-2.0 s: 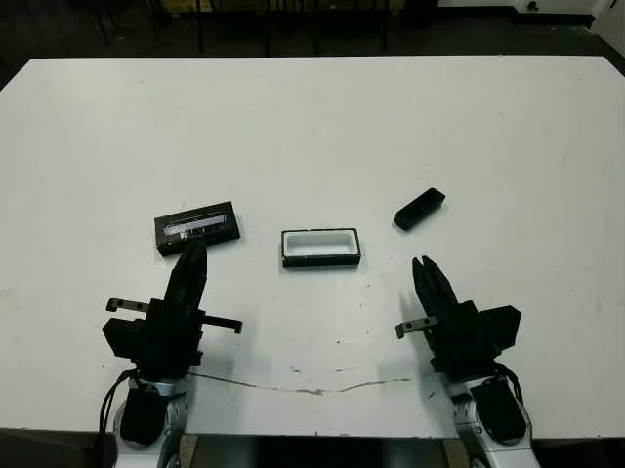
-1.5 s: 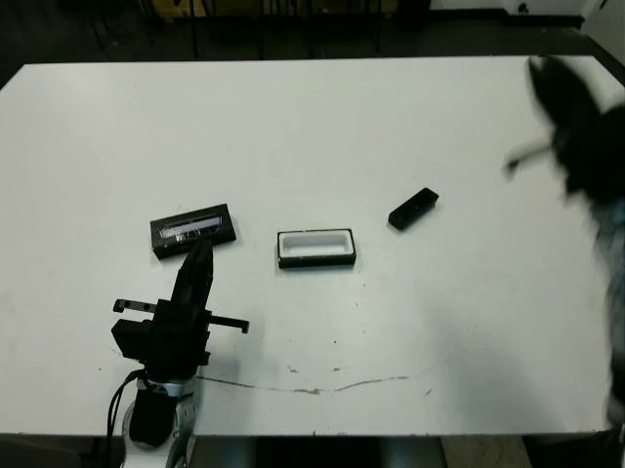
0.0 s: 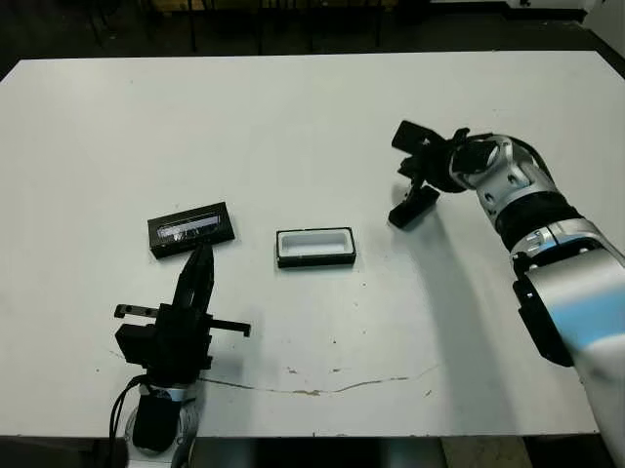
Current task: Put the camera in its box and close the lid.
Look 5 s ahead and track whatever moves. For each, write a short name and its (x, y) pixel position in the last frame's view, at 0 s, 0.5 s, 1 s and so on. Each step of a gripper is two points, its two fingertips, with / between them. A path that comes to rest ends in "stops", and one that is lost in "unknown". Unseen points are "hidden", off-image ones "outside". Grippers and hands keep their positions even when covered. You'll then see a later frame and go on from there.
small black camera: (413, 209) (416, 211) (419, 212) (423, 220) (423, 231) (417, 238) stops
right gripper: (407, 178)/(412, 174) (409, 189)/(414, 183) (421, 192)/(425, 185) (429, 205)/(432, 198) (430, 221)/(432, 215) (440, 245)/(440, 238) (466, 199)/(472, 191) (447, 219)/(465, 202) (424, 251)/(462, 215) (405, 261)/(459, 218) (396, 266)/(450, 228)

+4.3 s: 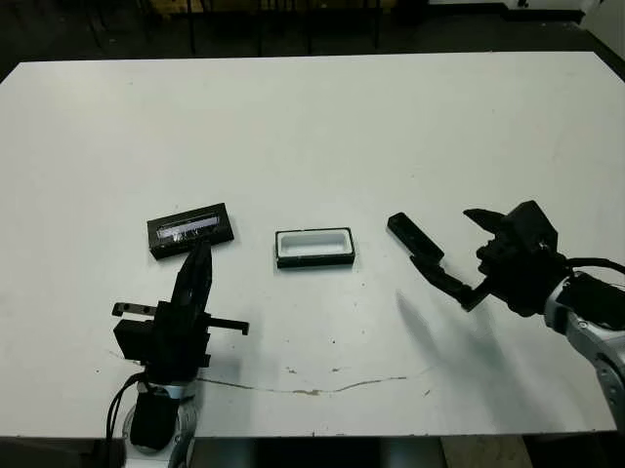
small black camera: (416, 240) (416, 240) (416, 240) (411, 242) (412, 238) (410, 185) (380, 171) (341, 205) (334, 233) (328, 232) (327, 235)
left gripper: (201, 241)/(209, 242) (201, 241)/(209, 242) (202, 241)/(209, 242) (203, 242)/(210, 243) (204, 242)/(211, 243) (204, 242)/(212, 243) (205, 245)/(213, 246) (207, 249)/(215, 249) (210, 250)/(218, 250) stops
right gripper: (409, 256)/(463, 212) (398, 267)/(453, 227) (394, 265)/(446, 230) (401, 265)/(434, 247) (408, 261)/(432, 250) (408, 213)/(433, 198) (390, 196)/(405, 174) (365, 220)/(366, 191) (360, 242)/(355, 214) (354, 243)/(349, 214) (352, 245)/(347, 218)

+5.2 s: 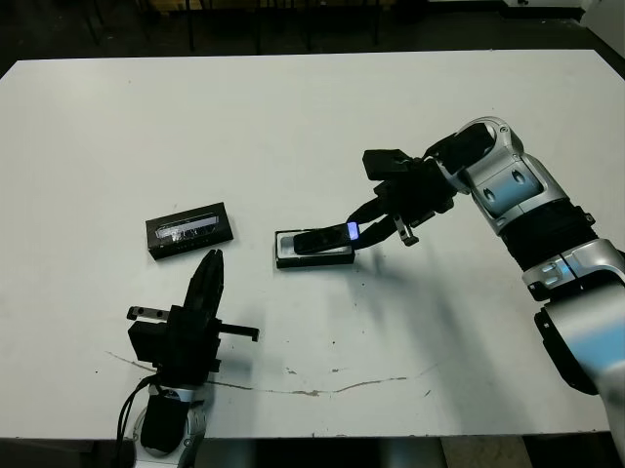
small black camera: (326, 238) (320, 240) (315, 243) stops
left gripper: (213, 250)/(221, 251) (213, 250)/(221, 251) (214, 250)/(222, 251) (214, 251)/(221, 252) (213, 251)/(221, 252) (203, 226)/(211, 228) (153, 108)/(161, 112) (159, 114)/(163, 118) (174, 173)/(176, 177) (171, 201)/(172, 206) (168, 224)/(169, 228)
right gripper: (352, 248)/(347, 220) (346, 249)/(341, 223) (341, 250)/(335, 225) (345, 246)/(338, 218) (370, 222)/(363, 174) (377, 194)/(395, 127) (433, 207)/(456, 175) (456, 213)/(472, 202) (459, 221)/(468, 215) (459, 228)/(468, 223) (457, 232)/(466, 227)

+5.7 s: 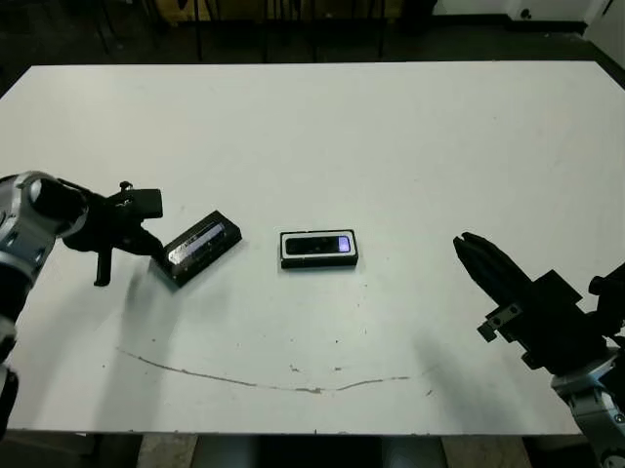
black box lid with label: (197, 249) (198, 252) (198, 252) (198, 252) (198, 252) (198, 252) (198, 252) (198, 252) (203, 253) (212, 255) (218, 235)
left gripper: (164, 254)/(163, 259) (158, 253)/(158, 258) (127, 212)/(132, 216) (110, 171)/(126, 176) (161, 209)/(201, 241) (175, 220)/(220, 266) (174, 228)/(221, 272) (172, 237)/(221, 276) (177, 246)/(222, 277) (188, 252)/(225, 276) (191, 233)/(227, 257)
right gripper: (454, 238)/(463, 233) (454, 232)/(464, 227) (455, 235)/(463, 230) (453, 237)/(462, 233) (448, 243)/(456, 238) (442, 249)/(450, 244) (441, 250)/(449, 245) (441, 251)/(450, 246) (440, 252)/(448, 247) (439, 252)/(447, 247) (442, 259)/(451, 254)

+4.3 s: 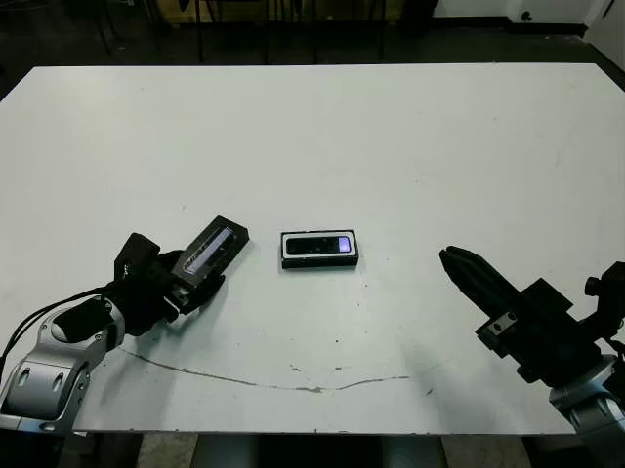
black box lid with label: (209, 255) (217, 255) (220, 204) (243, 214) (267, 224) (288, 233) (299, 238) (315, 240) (322, 242) (319, 244) (316, 246)
left gripper: (186, 252)/(225, 276) (190, 254)/(227, 277) (191, 202)/(227, 228) (217, 208)/(244, 238) (242, 215)/(261, 247) (264, 221)/(277, 256) (274, 226)/(286, 263) (291, 228)/(302, 266) (299, 227)/(308, 267) (298, 227)/(305, 269) (297, 226)/(301, 270)
right gripper: (439, 252)/(448, 247) (438, 254)/(446, 249) (448, 268)/(457, 263) (448, 265)/(457, 260) (448, 262)/(457, 257) (448, 259)/(457, 255) (450, 260)/(458, 255) (452, 261)/(460, 256) (453, 262)/(461, 257) stops

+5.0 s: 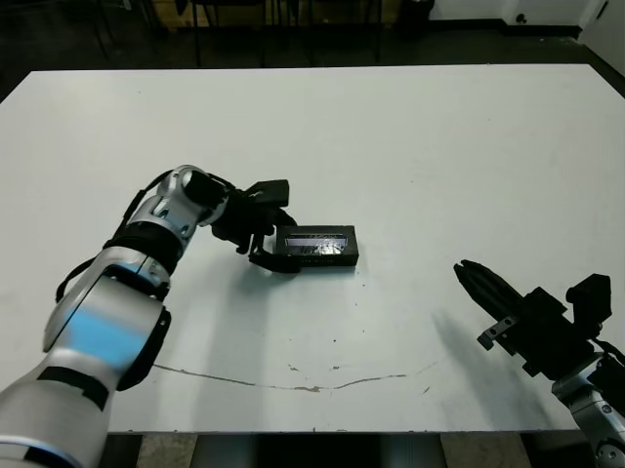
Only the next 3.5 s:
left gripper: (297, 226)/(301, 270) (215, 232)/(226, 287) (190, 184)/(231, 220) (294, 185)/(319, 198) (335, 221)/(344, 225) (335, 226)/(342, 229) (264, 227)/(270, 230) (169, 222)/(177, 221)
right gripper: (454, 265)/(463, 260) (453, 267)/(461, 262) (451, 263)/(459, 259) (456, 261)/(464, 257) (455, 258)/(463, 254) (451, 253)/(460, 249) (456, 252)/(465, 248) (441, 239)/(450, 237)

